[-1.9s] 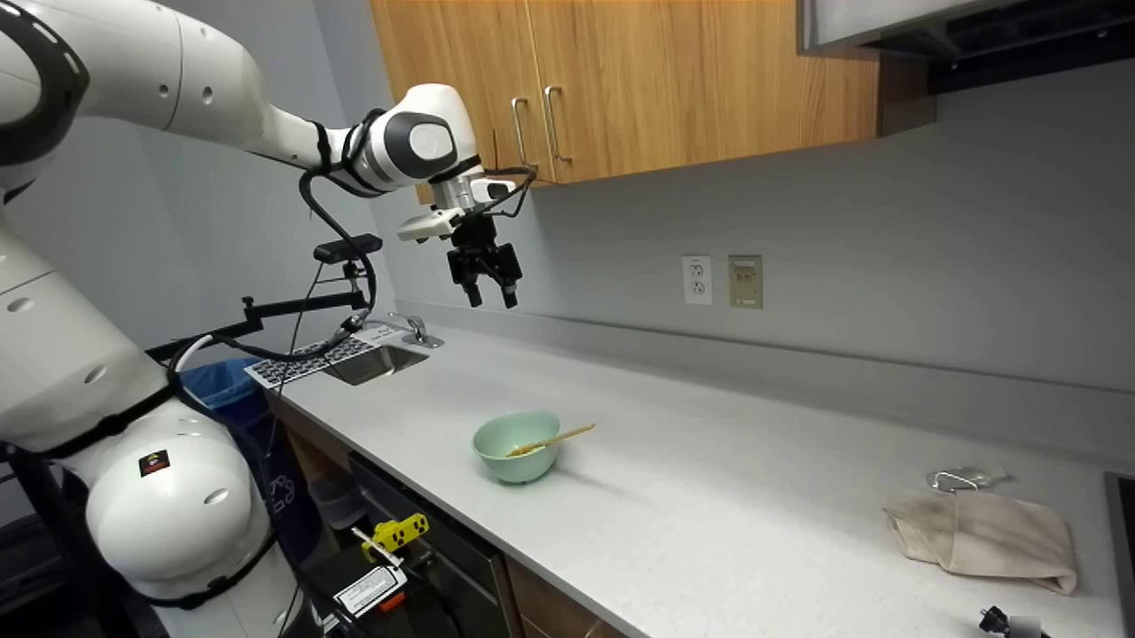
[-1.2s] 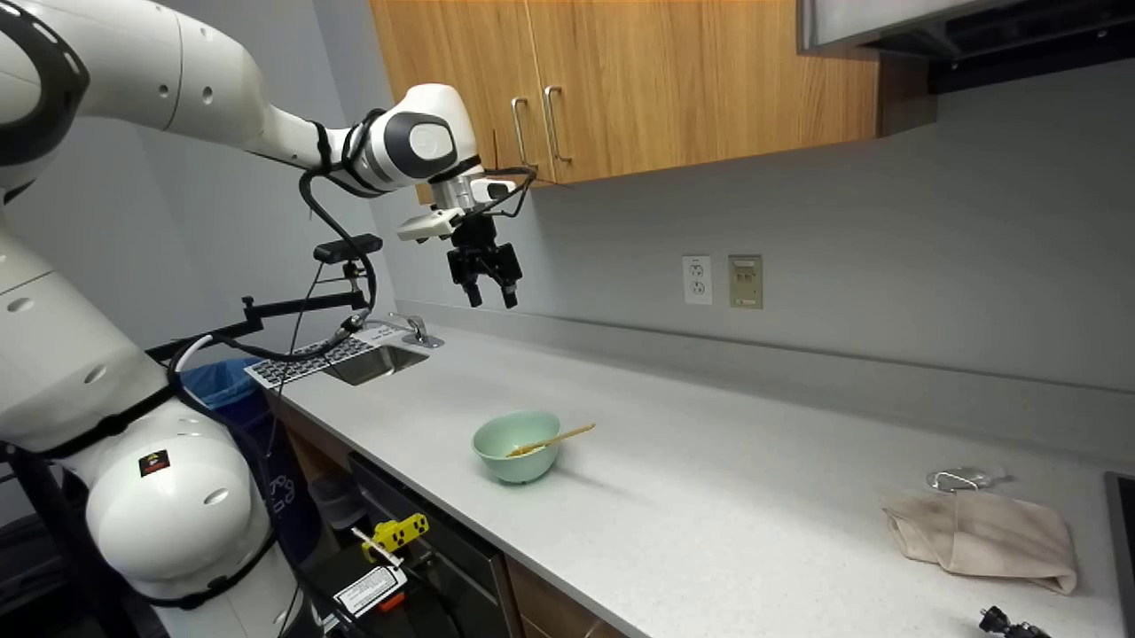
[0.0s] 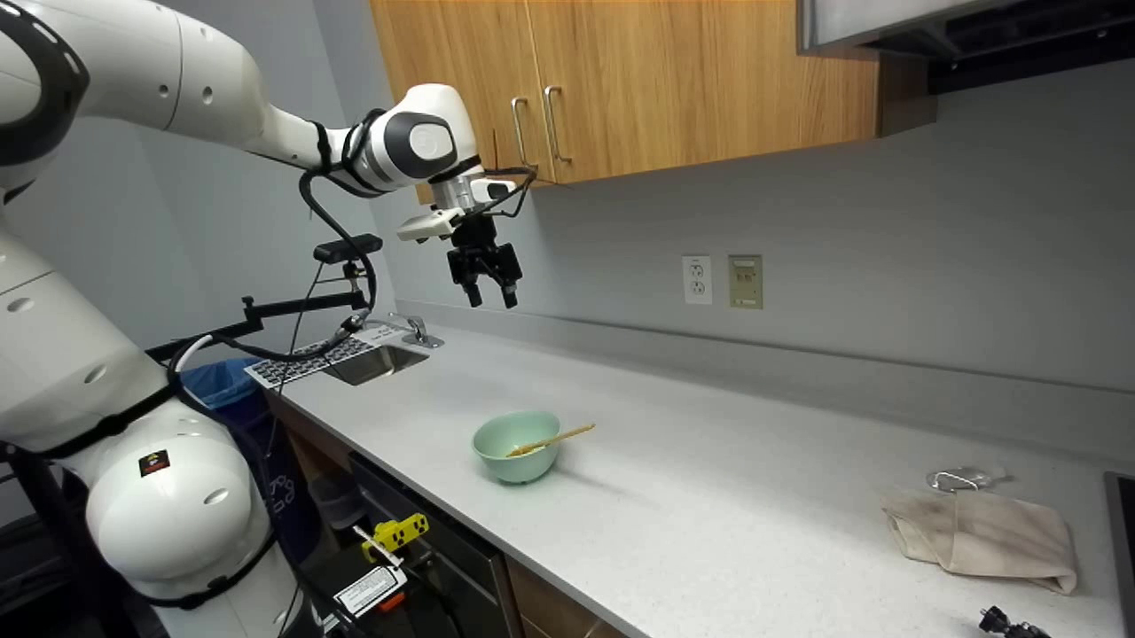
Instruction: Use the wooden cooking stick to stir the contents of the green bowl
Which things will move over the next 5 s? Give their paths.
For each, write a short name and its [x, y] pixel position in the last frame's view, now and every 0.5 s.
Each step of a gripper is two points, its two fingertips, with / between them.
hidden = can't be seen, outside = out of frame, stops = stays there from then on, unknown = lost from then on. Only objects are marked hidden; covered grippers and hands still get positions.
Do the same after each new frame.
gripper: [513, 306]/[481, 305] [513, 306]/[481, 305] [509, 313]/[479, 311] [509, 314]/[478, 312] [515, 315]/[487, 311] [516, 318]/[490, 312] [516, 318]/[489, 312] [518, 323]/[492, 316] [517, 328]/[494, 320] [518, 339]/[502, 327] [520, 354]/[516, 338]

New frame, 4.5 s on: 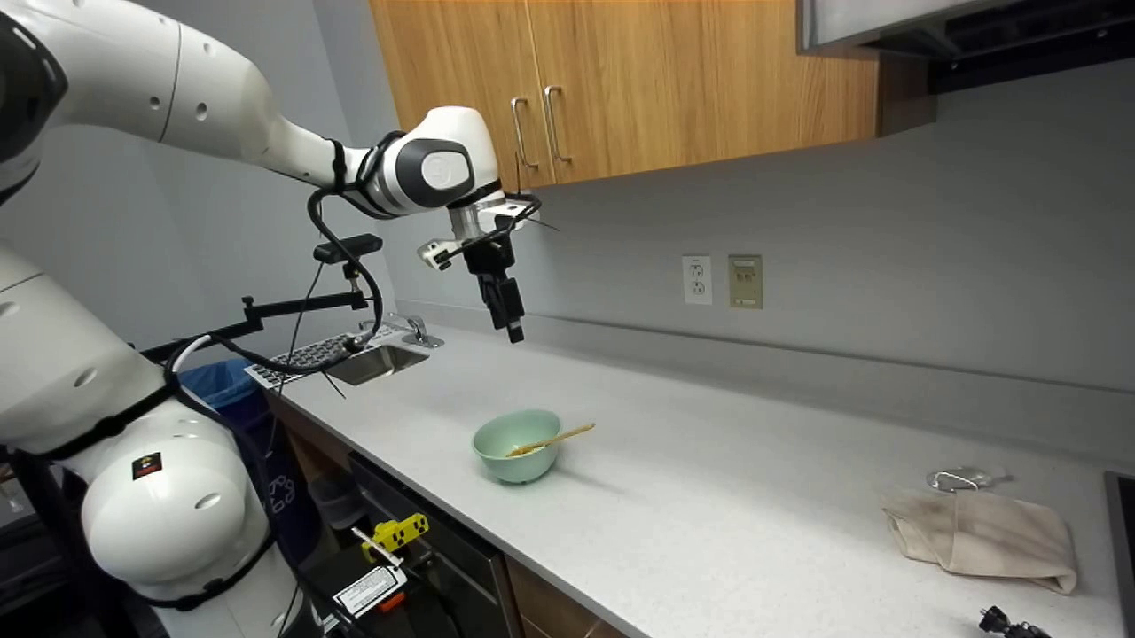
gripper: [519, 340]/[503, 328] [520, 354]/[516, 338] [522, 360]/[521, 343] [527, 382]/[540, 362] [527, 386]/[542, 367] [528, 395]/[545, 374] [547, 408]/[566, 383] [560, 433]/[580, 405] [569, 444]/[592, 417] stops

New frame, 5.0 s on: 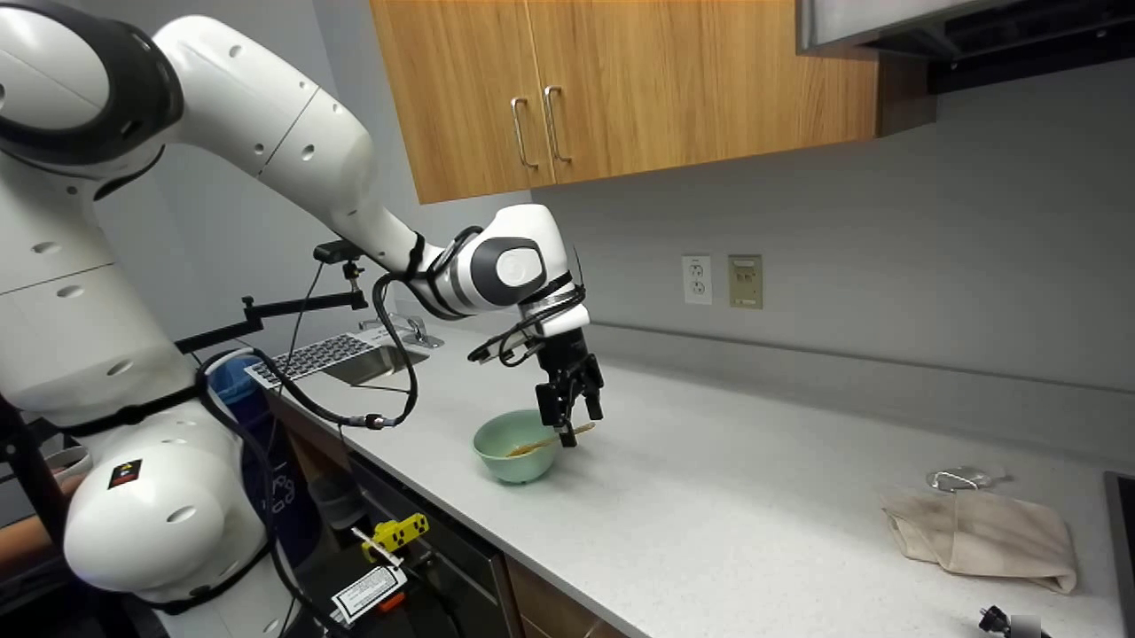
wooden cooking stick: [548, 441] [548, 440] [548, 438] [541, 421] [520, 409] [521, 413] [523, 413] [525, 414] [542, 408] [563, 395] [564, 394]
green bowl: [518, 447] [509, 452] [501, 457] [495, 461] [495, 461] [495, 461] [495, 461] [495, 461] [495, 461] [513, 455] [521, 452]
gripper: [573, 445]/[597, 420] [576, 448]/[593, 430] [592, 435]/[596, 430] [587, 404]/[590, 400] [563, 372]/[565, 369] [560, 376]/[563, 373] [565, 376]/[566, 373] [565, 376]/[566, 373] [578, 371]/[580, 368] [591, 352]/[592, 348] [591, 354]/[592, 351]

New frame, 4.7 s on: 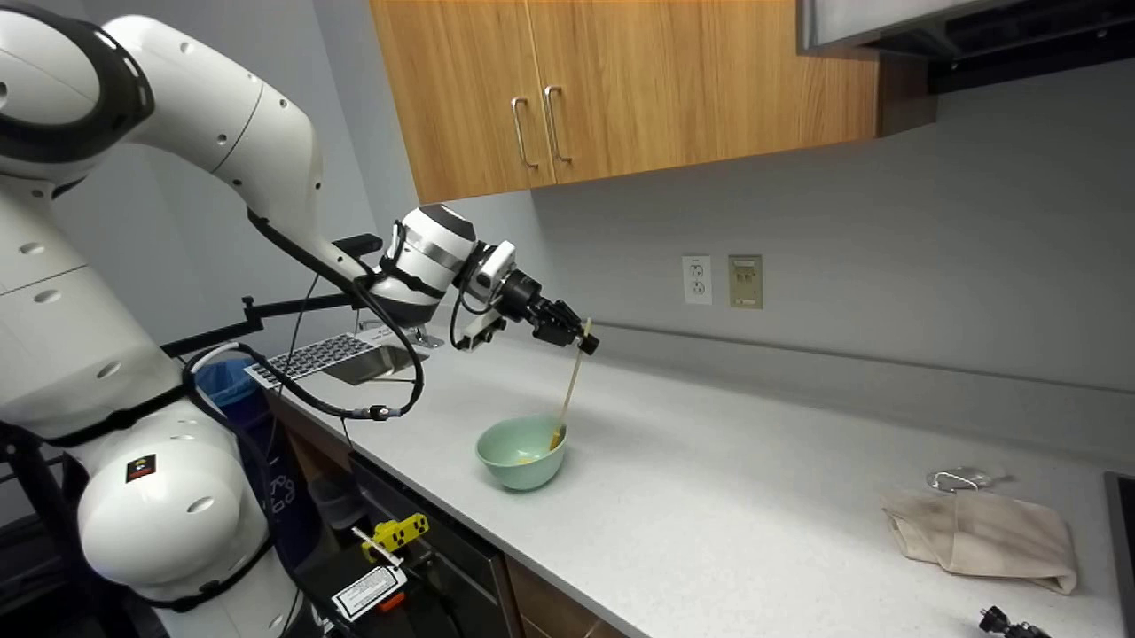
gripper: [594, 348]/[596, 345] [588, 358]/[590, 355] [595, 363]/[596, 360] [604, 365]/[606, 362] [601, 358]/[603, 354] [593, 365]/[595, 362] [601, 374]/[603, 370] [613, 365]/[615, 362] [609, 361]/[610, 357] [603, 362]/[604, 358] [606, 375]/[608, 371]

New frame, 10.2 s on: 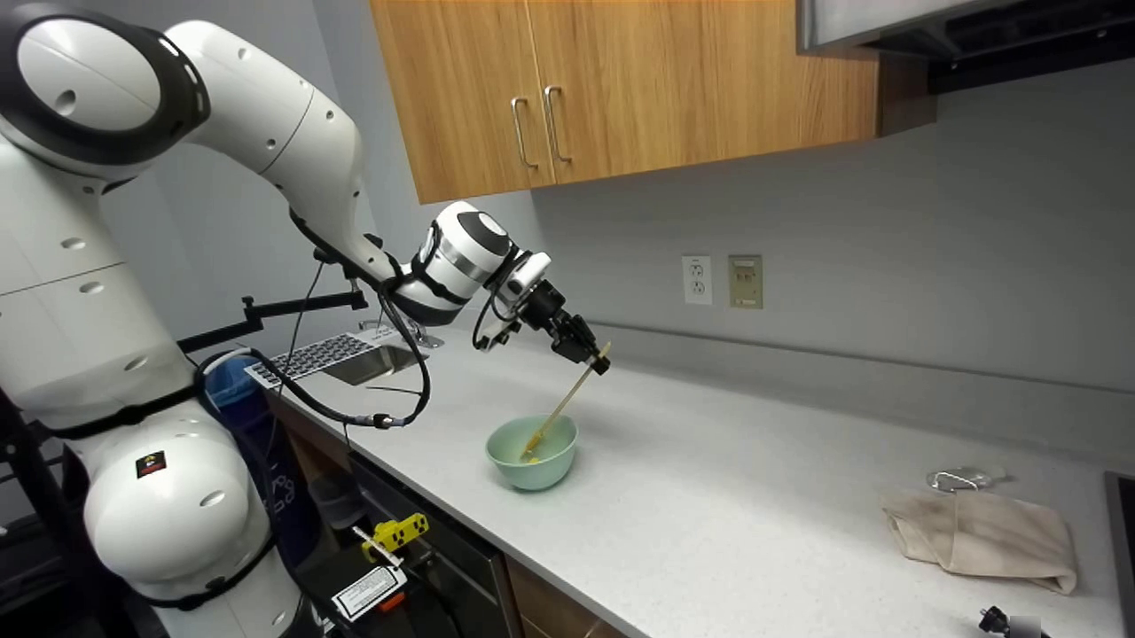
wooden cooking stick: [562, 406] [579, 404] [579, 404] [570, 408] [574, 408] [582, 405] [581, 396] [580, 395] [583, 407] [589, 408] [595, 402]
gripper: [605, 369]/[606, 366] [618, 370]/[620, 367] [619, 369]/[620, 366] [609, 369]/[611, 365] [615, 378]/[616, 375] [619, 368]/[620, 365] [617, 343]/[618, 341] [614, 347]/[615, 345] [617, 374]/[619, 371] [625, 374]/[627, 371] [628, 370]/[629, 367]

